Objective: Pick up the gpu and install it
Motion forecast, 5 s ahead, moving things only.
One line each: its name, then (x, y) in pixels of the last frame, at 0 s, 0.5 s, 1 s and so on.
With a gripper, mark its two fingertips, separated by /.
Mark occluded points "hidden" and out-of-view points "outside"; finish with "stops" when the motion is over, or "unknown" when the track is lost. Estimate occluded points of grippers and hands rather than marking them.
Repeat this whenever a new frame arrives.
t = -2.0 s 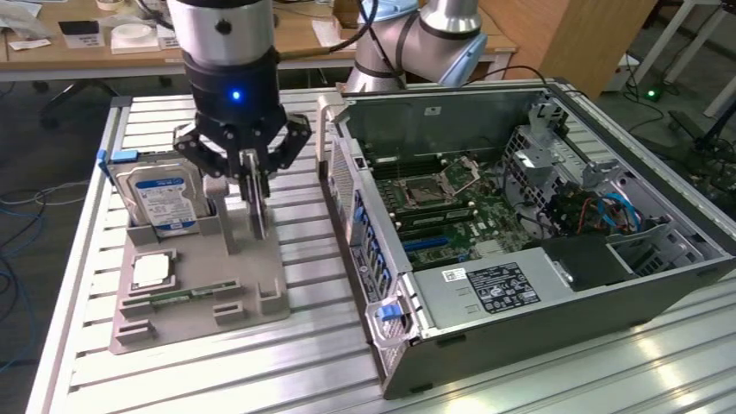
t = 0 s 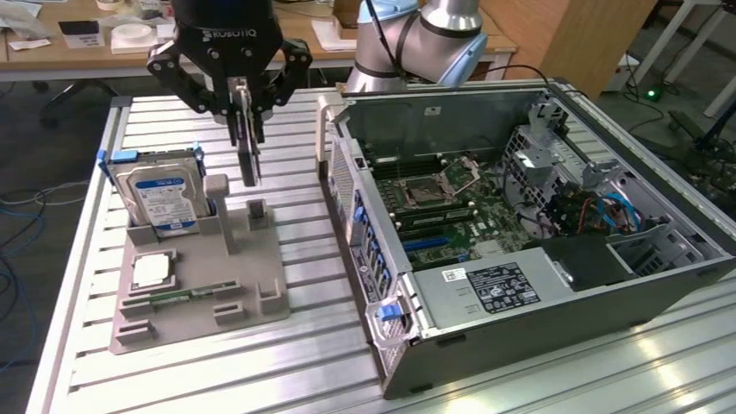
graphics card: (245, 132) (255, 131) (266, 130) (276, 129) (287, 128) (299, 127) (311, 126) (323, 125) (335, 123) (351, 122) (363, 120)
gripper: (256, 141)/(238, 143) (258, 141)/(239, 142) (267, 140)/(249, 141) (280, 139)/(262, 140) (293, 137)/(275, 139) (305, 136)/(287, 138) (315, 135)/(298, 137) (326, 134)/(309, 136) (338, 133)/(321, 135) (351, 132)/(334, 134) (363, 131)/(347, 133)

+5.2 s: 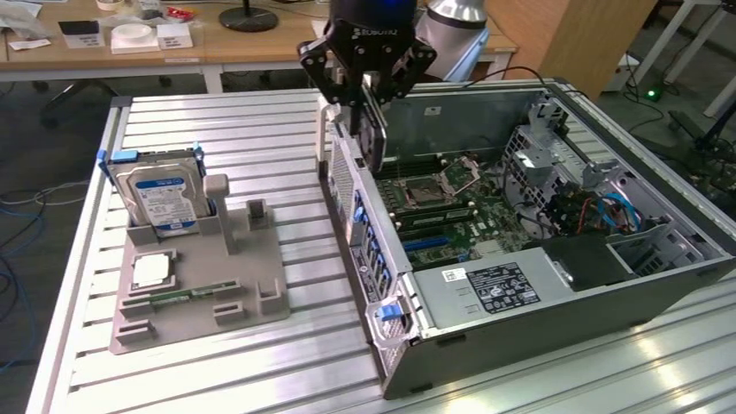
graphics card: (368, 120) (383, 118) (398, 117) (414, 115) (429, 113) (444, 112) (460, 110) (474, 108) (485, 106) (497, 105) (506, 103)
gripper: (368, 131)/(352, 132) (382, 130)/(366, 131) (396, 128)/(381, 130) (411, 127)/(396, 128) (425, 126)/(410, 127) (439, 124)/(425, 126) (453, 123)/(439, 124) (467, 122)/(454, 123) (480, 121)/(467, 122) (494, 119)/(481, 121) (504, 118)/(491, 119)

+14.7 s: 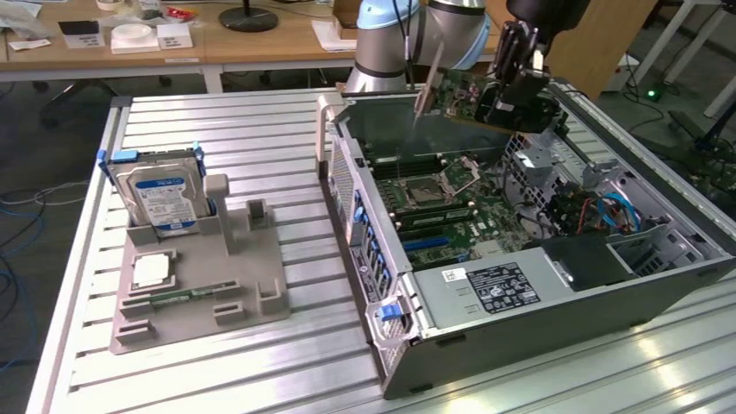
graphics card: (491, 101) (491, 102) (491, 102) (491, 102) (491, 104) (490, 105) (490, 106) (489, 109) (488, 113) (487, 118) (486, 123)
gripper: (491, 115)/(493, 124) (491, 115)/(494, 124) (492, 116)/(495, 125) (492, 116)/(495, 125) (491, 116)/(495, 125) (491, 116)/(496, 125) (491, 117)/(496, 126) (489, 121)/(495, 130) (487, 127)/(493, 136) (485, 132)/(491, 141) (488, 133)/(494, 142)

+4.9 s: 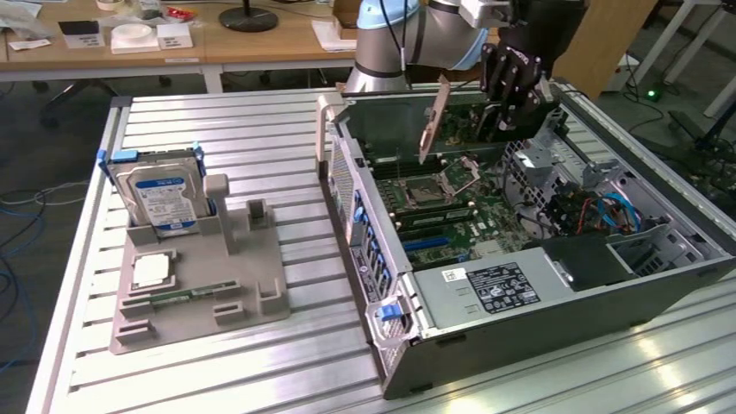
graphics card: (486, 122) (485, 127) (483, 132) (480, 137) (471, 143) (467, 149) (464, 155) (463, 160) stops
gripper: (487, 133)/(493, 142) (486, 136)/(493, 145) (484, 142)/(490, 152) (483, 147)/(489, 156) (474, 153)/(480, 162) (470, 158)/(475, 168) (467, 163)/(473, 173) (467, 169)/(472, 179) stops

